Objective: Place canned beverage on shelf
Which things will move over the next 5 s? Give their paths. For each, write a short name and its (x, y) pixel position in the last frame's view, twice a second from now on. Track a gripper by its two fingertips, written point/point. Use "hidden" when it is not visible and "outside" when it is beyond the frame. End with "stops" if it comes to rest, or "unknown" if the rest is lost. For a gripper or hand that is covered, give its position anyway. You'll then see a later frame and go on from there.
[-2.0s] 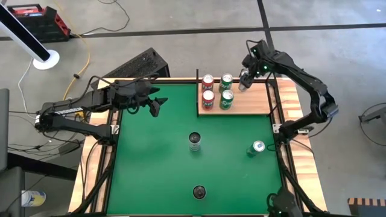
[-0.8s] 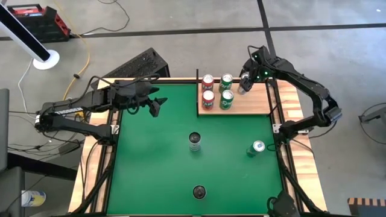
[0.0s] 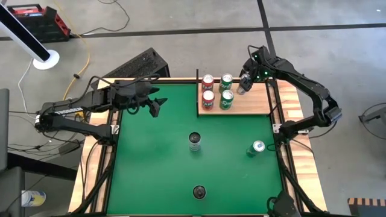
silver can with black top: (195, 142) (195, 142) (195, 142) (195, 142) (195, 142) (195, 142) (195, 142) (195, 141) (204, 138) (222, 133) (229, 128)
robot's left gripper: (161, 89)/(168, 98) (161, 89)/(168, 98) (162, 91)/(168, 100) (181, 116)/(182, 128) (195, 133)/(193, 146) (200, 129)/(199, 142) (198, 132)/(199, 146) (197, 130)/(198, 144) (202, 129)/(204, 138) (228, 121)/(231, 131) (231, 121)/(235, 130)
robot's right gripper: (240, 82)/(247, 75) (240, 81)/(246, 73) (235, 76)/(241, 68) (219, 113)/(221, 102) (225, 139)/(228, 126) (236, 144)/(237, 131) (235, 140)/(236, 126) (236, 139)/(237, 126) (247, 135)/(249, 122) (261, 125)/(265, 113) (257, 122)/(261, 112)

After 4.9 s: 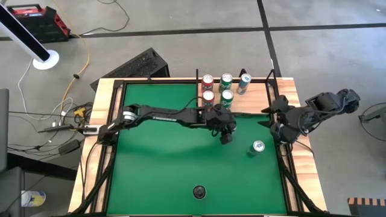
silver can with black top: (229, 128) (230, 130) (230, 130) (230, 130) (230, 130) (230, 130) (230, 130) (230, 130) (232, 128) (244, 119) (253, 101)
robot's left gripper: (232, 120)/(235, 129) (231, 120)/(235, 133) (221, 111)/(226, 127) (189, 104)/(196, 119) (172, 104)/(179, 119) (171, 101)/(178, 116) (170, 97)/(178, 110) (169, 96)/(178, 108) (167, 95)/(177, 106) stops
robot's right gripper: (258, 123)/(261, 112) (256, 120)/(260, 110) (242, 122)/(247, 112) (233, 123)/(237, 112) (227, 126)/(233, 116) (226, 129)/(234, 117) (227, 130)/(235, 117) (227, 134)/(232, 121) (231, 131)/(235, 121) (250, 120)/(254, 110) (258, 100)/(263, 91)

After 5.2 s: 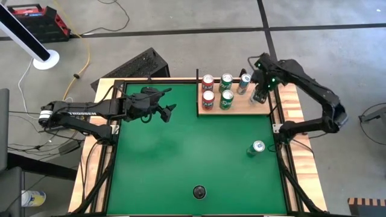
silver can with black top: (256, 94) (257, 88) (258, 84) stops
robot's right gripper: (258, 95)/(262, 87) (257, 86)/(263, 78) (258, 85)/(263, 78) (258, 84)/(264, 77) (257, 85)/(264, 76) (257, 85)/(264, 75) (259, 83)/(266, 72) (260, 81)/(267, 71) (260, 82)/(266, 70) (246, 94)/(252, 84) (252, 135)/(262, 128)

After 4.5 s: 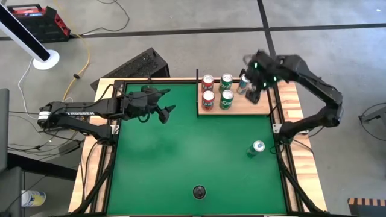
slim blue and silver can: (255, 149) (255, 149) (255, 149) (255, 149) (255, 149) (254, 149) (252, 138) (248, 112) (245, 99) stops
robot's right gripper: (246, 94)/(252, 84) (252, 135)/(262, 128) (254, 146)/(266, 140) (254, 149)/(266, 141) (253, 150)/(264, 142) (255, 151)/(263, 143) (255, 144)/(262, 136) (251, 116)/(257, 107) (247, 102)/(248, 92) stops

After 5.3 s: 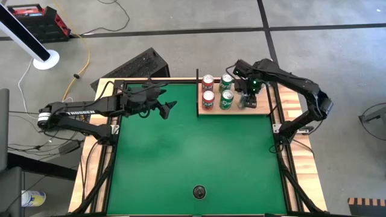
silver can with black top: (199, 192) (199, 192) (199, 192) (199, 192) (199, 192) (199, 192) (199, 192) (199, 192) (199, 192) (200, 193) (218, 160)
robot's left gripper: (167, 90)/(177, 101) (167, 91)/(177, 101) (167, 90)/(177, 101) (168, 91)/(177, 102) (174, 103)/(179, 117) (185, 140)/(180, 158) (207, 184)/(205, 208) (207, 180)/(209, 201) (206, 183)/(209, 203) (206, 186)/(207, 200) (224, 158)/(223, 169)
robot's right gripper: (247, 102)/(248, 93) (247, 102)/(248, 92) (248, 101)/(250, 89) (245, 96)/(247, 84) (235, 116)/(240, 104) (241, 149)/(247, 135) (258, 180)/(260, 162) (259, 183)/(260, 165) (259, 182)/(260, 164) (258, 180)/(260, 162) (252, 167)/(256, 152)

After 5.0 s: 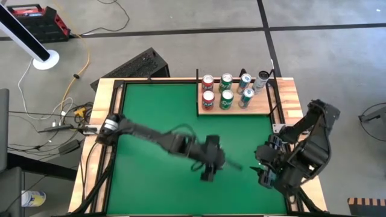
silver can with black top: (218, 160) (219, 147) (221, 134) (222, 130) (222, 133) stops
robot's left gripper: (224, 158)/(223, 169) (224, 128)/(223, 137) (226, 122)/(225, 132) (229, 130)/(229, 139) (230, 125)/(231, 139) (228, 111)/(229, 127) (191, 101)/(196, 113) (181, 105)/(187, 116) stops
robot's right gripper: (252, 167)/(256, 152) (247, 143)/(252, 130) (256, 119)/(259, 105) (263, 117)/(264, 103) (260, 121)/(261, 107) (254, 124)/(255, 110) (231, 125)/(229, 112) (229, 134)/(226, 123) (228, 132)/(224, 121) (226, 133)/(222, 122) (230, 138)/(225, 125)

